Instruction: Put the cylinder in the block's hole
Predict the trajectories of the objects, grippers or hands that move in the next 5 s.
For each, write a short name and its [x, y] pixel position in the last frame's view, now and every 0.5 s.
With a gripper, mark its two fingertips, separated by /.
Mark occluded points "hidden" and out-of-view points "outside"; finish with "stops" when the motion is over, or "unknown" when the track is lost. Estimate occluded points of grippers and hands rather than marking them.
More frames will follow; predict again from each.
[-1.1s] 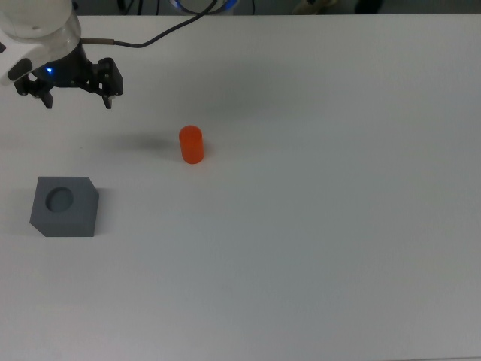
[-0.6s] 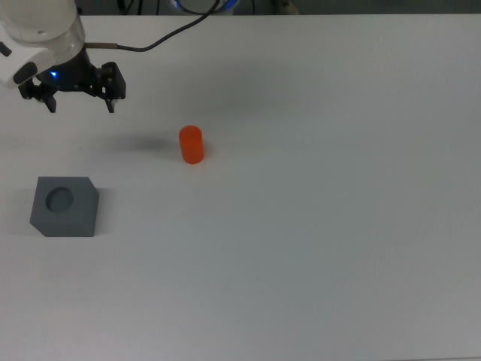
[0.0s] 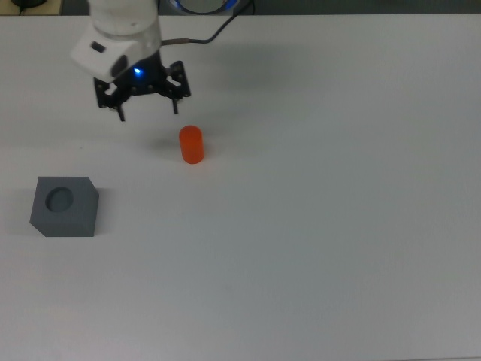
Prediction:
orange cylinder: [192, 144] [192, 144] [192, 144] [192, 144] [145, 135] [91, 146] [67, 180] [48, 184] [49, 187] stops
gripper: [123, 117]/[171, 111] [168, 140]/[211, 129] [175, 148]/[209, 138] [182, 147]/[204, 140] [129, 131]/[156, 128] [72, 144]/[100, 145] [50, 175]/[78, 178] [33, 181]/[60, 185] [34, 183]/[61, 187] [25, 180]/[69, 186] [51, 144]/[105, 145]

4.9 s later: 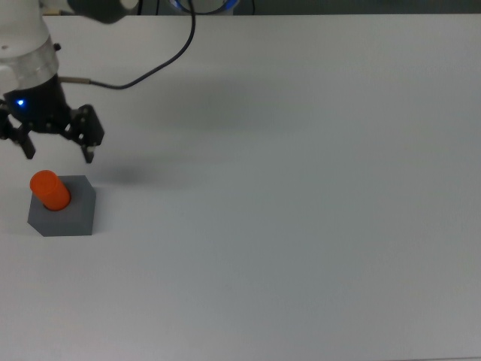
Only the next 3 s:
gripper: [36, 155]/[90, 158] [87, 116]/[140, 113] [99, 109]/[153, 104] [98, 101]/[153, 96] stops

